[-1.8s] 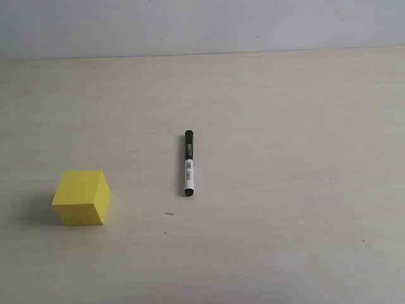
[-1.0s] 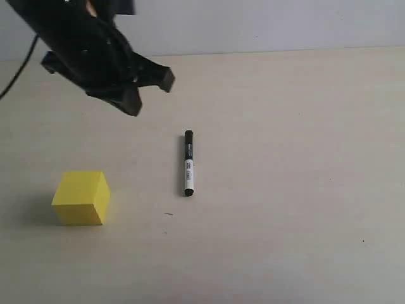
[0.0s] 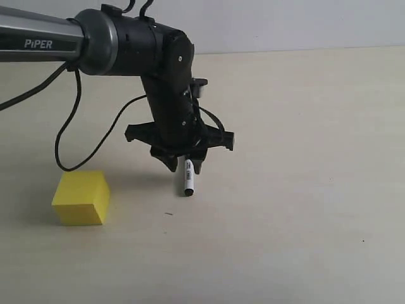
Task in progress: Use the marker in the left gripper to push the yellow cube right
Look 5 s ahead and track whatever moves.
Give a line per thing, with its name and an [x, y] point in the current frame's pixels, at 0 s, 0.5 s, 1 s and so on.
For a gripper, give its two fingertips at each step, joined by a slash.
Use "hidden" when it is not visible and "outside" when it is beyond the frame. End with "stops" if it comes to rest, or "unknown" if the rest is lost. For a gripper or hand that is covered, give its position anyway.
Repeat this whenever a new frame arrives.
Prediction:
black and white marker: [189, 163] [189, 163] [189, 163] [190, 163] [190, 164] [189, 165] [184, 130] hidden hidden [0, 182] [27, 189]
yellow cube: [82, 198] [82, 198] [82, 198] [82, 198] [82, 198] [82, 198] [82, 198] [82, 198] [82, 198] [82, 198] [105, 200]
robot's left gripper: [175, 170]/[201, 173] [179, 176]/[203, 179] [178, 177]/[203, 180] [185, 179]/[197, 180] [185, 181]/[196, 182] [175, 185]/[201, 189] [181, 160]/[193, 163] outside outside outside outside

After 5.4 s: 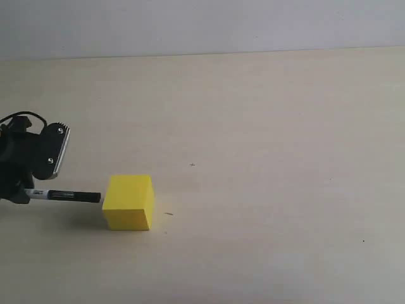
black and white marker: [54, 195] [77, 198] [100, 201] [109, 199] [115, 196] [123, 193] [146, 194] [167, 194] [189, 190] [226, 178] [254, 170]
yellow cube: [128, 203] [148, 200] [168, 197] [181, 194] [193, 190] [208, 187] [236, 187] [261, 187] [286, 188] [314, 184] [327, 177]
robot's left gripper: [27, 189]/[22, 202] [50, 203]/[43, 216] [57, 209]/[52, 221] [103, 182]/[100, 195] [94, 197]/[91, 210] [89, 190]/[86, 202] [126, 190]/[123, 202] [140, 194]/[137, 205] [197, 187]/[196, 199] [205, 208]/[205, 220] [218, 176]/[220, 187]

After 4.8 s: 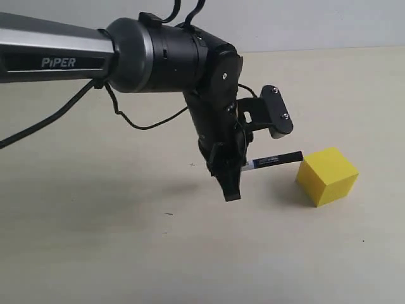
black and white marker: [258, 164] [249, 179] [265, 168] [251, 177] [213, 114] [189, 93] [198, 125] [196, 121] [192, 112] [192, 112] [182, 103]
yellow cube: [327, 177] [327, 177] [337, 173] stops
robot's left gripper: [231, 168]/[233, 180] [225, 184]/[227, 195] [242, 174]/[245, 185] [227, 182]/[230, 193] [190, 127]/[198, 134] [173, 111]/[184, 115] [182, 152]/[195, 153] [184, 150]/[197, 153] [179, 142]/[192, 145] [179, 142]/[192, 145] [171, 135]/[185, 136]

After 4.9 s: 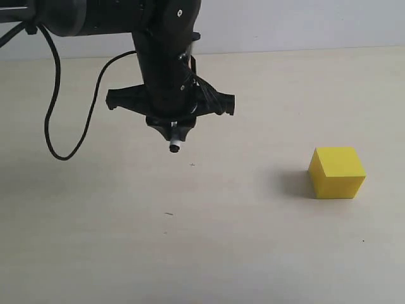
black and white marker: [184, 103] [178, 100] [186, 119] [184, 122] [186, 137] [184, 153] [182, 159] stops
robot's left gripper: [171, 135]/[184, 136] [169, 133]/[182, 133] [176, 148]/[189, 148] [175, 153]/[187, 152] [181, 165]/[192, 163] [179, 177]/[190, 176] [170, 179]/[201, 177] [176, 157]/[205, 161] [201, 137]/[201, 137] [125, 95]/[125, 95] [40, 95]/[41, 95]

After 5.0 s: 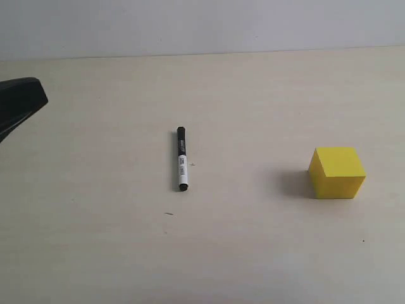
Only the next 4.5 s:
robot's left gripper: [40, 95]/[41, 95] [40, 95]/[41, 95] outside outside outside outside outside stops

